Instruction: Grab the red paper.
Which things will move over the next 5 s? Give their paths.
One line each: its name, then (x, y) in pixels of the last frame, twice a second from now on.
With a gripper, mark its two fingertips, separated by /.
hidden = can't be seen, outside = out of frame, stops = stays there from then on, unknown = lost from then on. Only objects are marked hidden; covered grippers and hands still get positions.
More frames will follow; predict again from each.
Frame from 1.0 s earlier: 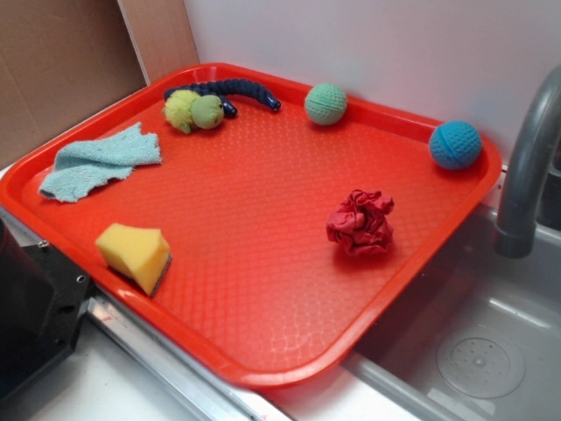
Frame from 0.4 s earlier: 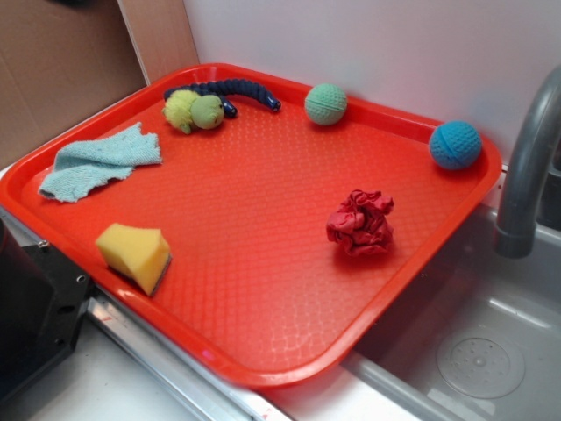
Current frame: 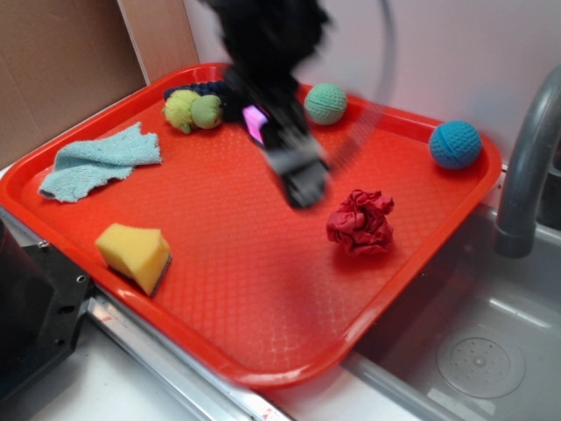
crumpled red paper: (360, 223) (362, 220) (370, 204) (386, 200) (407, 195) (407, 195) (407, 195) (408, 194) (417, 192) (425, 190) (373, 159)
black robot gripper: (303, 202)/(273, 151) (366, 272)/(342, 200) (356, 236)/(331, 172) (356, 254)/(337, 203) (345, 246)/(337, 221) (345, 167)/(325, 128) (370, 202)/(351, 146) (397, 220)/(378, 162) (421, 233)/(401, 173) (429, 231)/(412, 177) (380, 192)/(363, 149)

